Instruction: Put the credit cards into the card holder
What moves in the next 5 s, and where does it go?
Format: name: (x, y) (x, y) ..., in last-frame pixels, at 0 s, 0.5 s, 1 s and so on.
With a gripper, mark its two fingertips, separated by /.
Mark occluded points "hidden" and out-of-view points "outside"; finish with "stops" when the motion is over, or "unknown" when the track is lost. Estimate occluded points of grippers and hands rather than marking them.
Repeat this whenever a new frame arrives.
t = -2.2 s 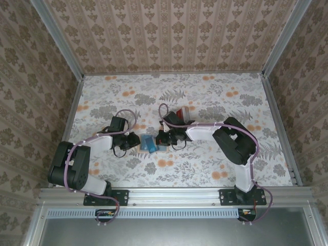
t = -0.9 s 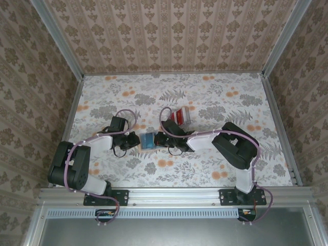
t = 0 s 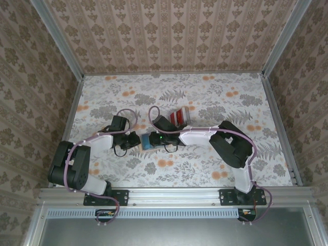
blue credit card: (147, 141) (148, 142) (148, 142) (151, 143) (155, 143) (158, 141) stops
robot's left gripper: (137, 143)/(139, 142) (134, 129)/(136, 128) (140, 131)/(142, 130) (135, 145)/(137, 145) (142, 150)/(145, 149) (149, 151)/(152, 150) (151, 125)/(156, 124) (160, 121)/(165, 120) (165, 123)/(169, 122) stops
robot's right gripper: (151, 141)/(153, 141) (158, 143)/(163, 142) (167, 149)/(170, 149) (156, 135)/(159, 135) (144, 129)/(147, 128) (160, 116)/(167, 115) (179, 111)/(188, 112) (178, 113)/(187, 114) (177, 114)/(186, 114) (178, 113)/(186, 113) (181, 112)/(184, 112)

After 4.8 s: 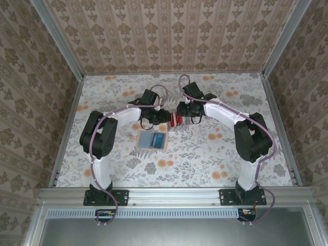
blue credit card: hidden (184, 116) (187, 114) (177, 125) (164, 138) (159, 141) (154, 143) (152, 144) (151, 144) (149, 144) (147, 145)
robot's left gripper: (166, 122)/(170, 120) (166, 121)/(171, 119) (161, 121)/(165, 120) (149, 130)/(153, 128) (146, 135)/(150, 133) (139, 137)/(143, 136) (136, 141)/(139, 141) stops
robot's right gripper: (179, 112)/(185, 113) (184, 111)/(185, 111) (187, 108)/(188, 108) (189, 114)/(190, 114) (163, 135)/(164, 135) (158, 140)/(158, 140) (155, 139)/(156, 139) (153, 139)/(153, 139) (152, 141)/(153, 142) (153, 140)/(153, 140) (150, 141)/(150, 141)

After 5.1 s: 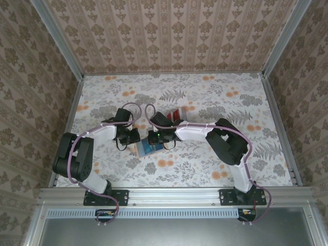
robot's left gripper: (136, 141)/(138, 140) (135, 141)/(138, 140) (131, 139)/(133, 138) (135, 143)/(137, 142) (137, 144)/(138, 143) (137, 144)/(137, 144) (128, 146)/(135, 144) (127, 151)/(135, 148) (134, 150)/(134, 150) (143, 137)/(143, 137) (163, 143)/(164, 143)
robot's right gripper: (150, 142)/(150, 142) (147, 143)/(151, 142) (149, 143)/(155, 142) (151, 141)/(155, 140) (155, 145)/(156, 144) (151, 147)/(153, 146) (165, 146)/(168, 145) (171, 148)/(175, 147) (171, 145)/(177, 145) (165, 143)/(169, 143) (164, 141)/(170, 142)

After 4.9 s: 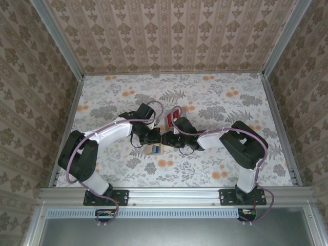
tan card holder: (155, 146) (158, 147) (158, 146) (157, 146) (159, 146) (160, 146) (161, 146) (162, 145) (163, 145) (159, 148) (151, 151)
robot's left gripper: (160, 143)/(160, 143) (167, 144)/(172, 144) (161, 130)/(168, 129) (142, 144)/(144, 144) (154, 144)/(155, 144) (155, 145)/(156, 145) (156, 145)/(157, 145) (157, 145)/(158, 145) (157, 145)/(159, 144) (153, 147)/(157, 145) (117, 145)/(122, 141)
robot's right gripper: (160, 141)/(165, 143) (174, 144)/(181, 146) (175, 146)/(182, 148) (173, 146)/(179, 147) (167, 142)/(175, 146) (160, 138)/(169, 143) (158, 137)/(164, 140) (160, 139)/(165, 142) (161, 140)/(164, 141) (158, 140)/(161, 139) (147, 147)/(148, 144)

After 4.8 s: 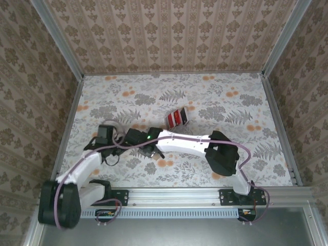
tan card holder: (151, 151) hidden hidden (148, 143) (148, 142) (148, 139) (148, 138) stops
robot's left gripper: (128, 146)/(132, 143) (119, 148)/(123, 144) (121, 140)/(125, 136) (137, 117)/(141, 115) (146, 135)/(148, 134) stops
robot's right gripper: (150, 146)/(152, 144) (144, 144)/(145, 141) (141, 148)/(146, 137) (163, 149)/(167, 147) (153, 159)/(155, 158) (153, 143)/(155, 143) (149, 142)/(155, 142) (150, 141)/(156, 140) (154, 140)/(160, 139) (161, 140)/(167, 139) (153, 136)/(159, 136)

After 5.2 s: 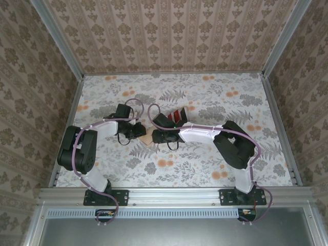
tan card holder: (150, 136) (150, 136) (151, 136) (154, 136) (154, 137) (154, 137) (155, 136) stops
robot's left gripper: (143, 135)/(146, 134) (144, 135)/(146, 134) (144, 135)/(146, 134) (149, 136)/(151, 135) stops
robot's right gripper: (156, 138)/(162, 137) (157, 137)/(159, 137) (163, 141)/(163, 141) (158, 137)/(166, 137) (160, 137)/(165, 137) (167, 142)/(175, 141) (158, 140)/(166, 139) (165, 141)/(173, 140) (174, 149)/(181, 148) (163, 146)/(169, 148) (161, 141)/(167, 146)

